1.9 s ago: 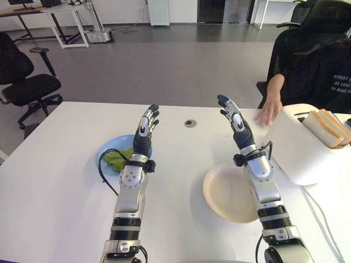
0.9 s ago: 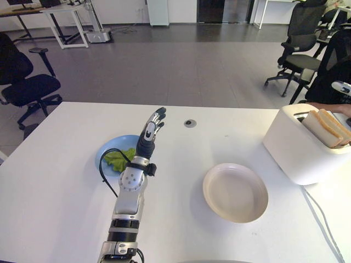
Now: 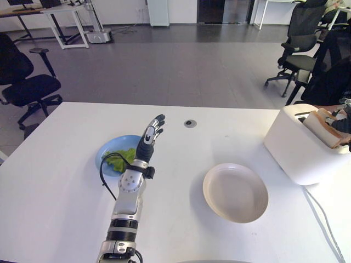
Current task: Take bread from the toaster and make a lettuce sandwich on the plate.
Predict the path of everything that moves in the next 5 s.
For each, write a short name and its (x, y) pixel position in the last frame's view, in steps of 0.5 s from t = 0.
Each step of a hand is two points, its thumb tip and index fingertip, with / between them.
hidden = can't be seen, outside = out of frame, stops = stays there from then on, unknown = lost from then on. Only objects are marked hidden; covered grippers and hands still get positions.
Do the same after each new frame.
white bread slice: (332, 130) (326, 66) (292, 111) (259, 157) (233, 193) stops
green lettuce leaf: (124, 160) (124, 160) (124, 160) (124, 160) (124, 160) (128, 162) (140, 154) (179, 153) (241, 184) (237, 185) (237, 185)
left robot hand: (151, 128)/(162, 115) (150, 129)/(161, 116) (149, 133)/(151, 116) (147, 138)/(140, 115) (142, 146)/(129, 121) (134, 160)/(130, 142) (139, 151)/(141, 136) (175, 147)/(178, 134) (236, 176)/(242, 163) (240, 172)/(242, 148) (194, 115)/(202, 95)
right robot hand: (326, 120)/(335, 113) (336, 62)/(341, 53) (307, 84)/(308, 71) (278, 106)/(275, 90) (254, 123)/(248, 105) (252, 123)/(249, 104) (253, 122)/(250, 103) (254, 121)/(253, 103) (257, 118)/(257, 102) (256, 118)/(256, 101) (319, 97)/(334, 90)

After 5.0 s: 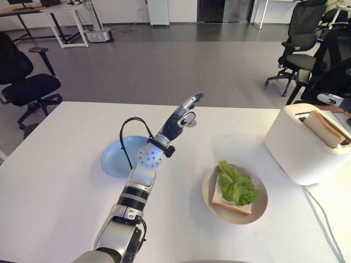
white bread slice: (233, 193) (233, 193) (233, 193) (232, 194) (232, 197) (231, 200) (221, 194) (205, 182) (205, 172) (206, 162) (208, 143)
white bread slice: (321, 132) (294, 140) (266, 149) (243, 158) (238, 171) (234, 183) (221, 181) (202, 170) (203, 161) (204, 152) (205, 135)
green lettuce leaf: (237, 185) (237, 185) (237, 185) (237, 185) (236, 188) (235, 191) (224, 186) (207, 175) (208, 166) (208, 158) (209, 140)
beige plate: (235, 194) (235, 194) (235, 194) (235, 195) (233, 198) (232, 200) (222, 195) (205, 183) (205, 172) (205, 161) (206, 143)
left robot hand: (194, 115)/(202, 95) (194, 118)/(201, 98) (194, 121)/(201, 101) (197, 129)/(205, 111) (211, 162)/(227, 144) (225, 195)/(249, 177) (221, 194)/(247, 180) (204, 170)/(230, 163) (196, 181)/(213, 172) (189, 191)/(196, 182) (207, 151)/(213, 142)
right robot hand: (319, 97)/(334, 90) (291, 114)/(297, 103) (263, 130)/(260, 116) (240, 146)/(229, 129) (234, 158)/(224, 143) (229, 170)/(219, 158) (235, 151)/(220, 142) (250, 112)/(226, 105) (233, 150)/(219, 144) (217, 188)/(213, 182) (223, 137)/(217, 130)

